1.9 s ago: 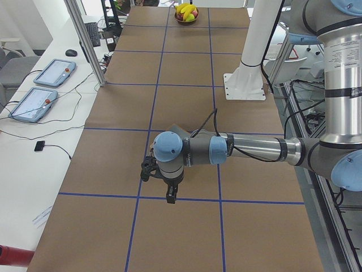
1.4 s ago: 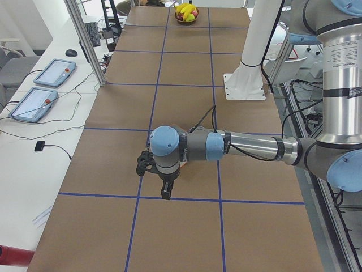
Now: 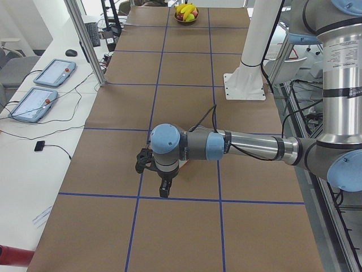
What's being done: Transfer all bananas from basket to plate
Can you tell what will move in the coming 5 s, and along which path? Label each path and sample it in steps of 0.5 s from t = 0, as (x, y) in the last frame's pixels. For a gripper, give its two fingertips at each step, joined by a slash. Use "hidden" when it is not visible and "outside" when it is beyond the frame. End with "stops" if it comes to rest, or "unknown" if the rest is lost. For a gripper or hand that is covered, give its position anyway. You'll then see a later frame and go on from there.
yellow banana: (188, 11) (188, 11) (188, 11) (187, 11) (186, 11) (181, 9) (173, 6) (165, 2) (160, 6) (155, 12) (151, 17)
robot's left gripper: (167, 193)/(172, 173) (167, 193)/(172, 173) (167, 194)/(173, 173) (168, 194)/(173, 174) (169, 195)/(174, 174) (169, 194)/(174, 174) (165, 187)/(171, 167) (143, 162)/(155, 146) (137, 140)/(150, 125) (142, 105)/(153, 92) (152, 69)/(159, 54)
robot's right gripper: (187, 6)/(182, 1) (190, 10)/(184, 6) (193, 13)/(186, 10) (194, 14)/(189, 13) (192, 14)/(189, 13) (188, 11)/(184, 10) (177, 8)/(175, 6) (166, 4)/(166, 2) (157, 6)/(158, 4) (151, 10)/(153, 10) (149, 18)/(152, 19)

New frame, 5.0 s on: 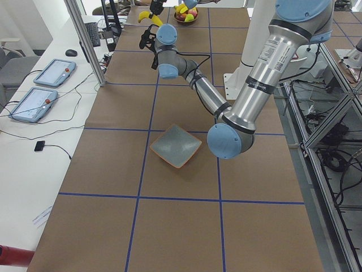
yellow banana: (150, 18) (158, 24) (165, 30) (169, 33) (172, 35) (174, 36) (175, 37) (174, 44) (172, 72) (169, 101) (169, 123)
robot's left gripper: (154, 66)/(161, 52) (170, 53)/(176, 39) (178, 48)/(184, 34) (181, 46)/(187, 32) (183, 44)/(189, 32) (185, 41)/(189, 34) (186, 40)/(189, 34) (185, 46)/(188, 39) (183, 72)/(185, 66) (178, 105)/(179, 98) (176, 129)/(178, 122)
robot's right gripper: (149, 18)/(152, 20) (159, 27)/(162, 28) (167, 31)/(168, 33) (171, 33)/(173, 35) (175, 35)/(176, 37) (177, 36)/(178, 38) (176, 31)/(177, 36) (169, 24)/(170, 29) (159, 26)/(161, 27) (160, 27)/(161, 24) (167, 19)/(166, 14)

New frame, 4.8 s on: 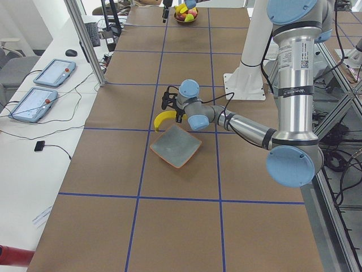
yellow banana: (168, 116) (169, 132) (171, 139) (173, 142) stops
yellow banana: (181, 7) (181, 7) (181, 7) (181, 7) (181, 7) (181, 7) (180, 8) (178, 6) (176, 3) (174, 1) hidden
robot's left gripper: (177, 119)/(179, 113) (177, 137)/(178, 131) (178, 147)/(182, 139) (168, 139)/(175, 125) (164, 133)/(171, 119) (163, 132)/(171, 118) stops
robot's right gripper: (164, 24)/(164, 19) (171, 15)/(168, 9) (174, 10)/(171, 4) (176, 8)/(173, 3) (181, 8)/(177, 4) (180, 9)/(174, 6) (182, 11)/(177, 8) (184, 12)/(180, 9) (181, 11)/(179, 10) (178, 6)/(176, 5) outside

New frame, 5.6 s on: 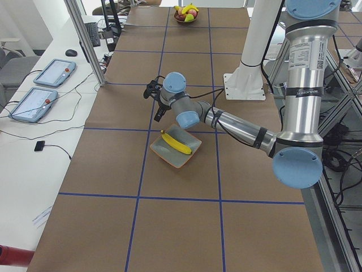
yellow banana: hidden (157, 2) (159, 8) (162, 17) (168, 26) (172, 32) (174, 34) (176, 36) (176, 41) (173, 56) (169, 73)
robot's left gripper: (158, 117)/(166, 103) (160, 90)/(167, 76) (168, 68)/(173, 53) (177, 56)/(183, 41) (183, 48)/(189, 34) (186, 47)/(192, 33) (186, 47)/(192, 33) (187, 43)/(190, 35) (188, 42)/(191, 35) (187, 49)/(189, 43) (178, 77)/(180, 71)
robot's right gripper: outside outside (151, 9)/(153, 9) (157, 18)/(159, 20) (164, 28)/(166, 30) (169, 35)/(171, 37) (173, 38)/(174, 39) (174, 36)/(176, 38) (172, 35)/(174, 37) (165, 26)/(169, 30) (161, 22)/(164, 24)

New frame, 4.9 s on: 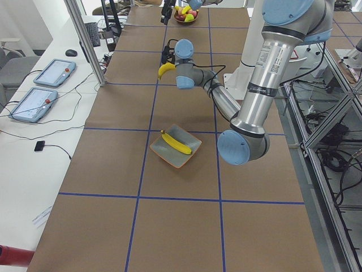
yellow banana: (170, 68) (169, 94) (170, 117) (174, 129) (179, 131) (180, 135) (180, 139) stops
robot's left gripper: (180, 72)/(181, 66) (176, 100)/(179, 95) (176, 125)/(181, 121) (180, 138)/(185, 135) (185, 139)/(191, 136) (184, 137)/(195, 132) (176, 124)/(189, 116) (172, 119)/(185, 111) stops
robot's right gripper: (161, 23)/(165, 25) (160, 23)/(162, 22) (164, 19)/(164, 15) (164, 14)/(163, 10) (165, 12)/(164, 8) (164, 11)/(164, 7) (166, 8)/(165, 4) (174, 7)/(171, 3) (188, 10)/(184, 7) stops

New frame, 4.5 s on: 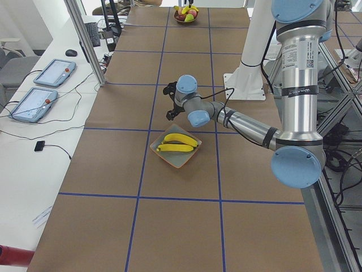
yellow banana: (188, 8) (188, 8) (187, 8) (186, 8) (185, 7) (184, 6) hidden hidden hidden (158, 6) (159, 14)
robot's left gripper: (172, 119)/(185, 110) (172, 119)/(185, 110) (172, 119)/(185, 111) (172, 119)/(185, 111) (172, 119)/(185, 111) (172, 119)/(185, 111) (172, 119)/(185, 111) (171, 117)/(184, 108) (167, 94)/(176, 82) (172, 64)/(179, 51) (172, 44)/(176, 29)
robot's right gripper: (190, 10)/(186, 6) (190, 10)/(186, 7) (192, 11)/(189, 9) (192, 11)/(189, 9) (189, 10)/(187, 9) (187, 7)/(185, 6) (179, 0)/outside outside (163, 2)/(163, 0) (162, 7)/(162, 6) (163, 16)/(163, 16)

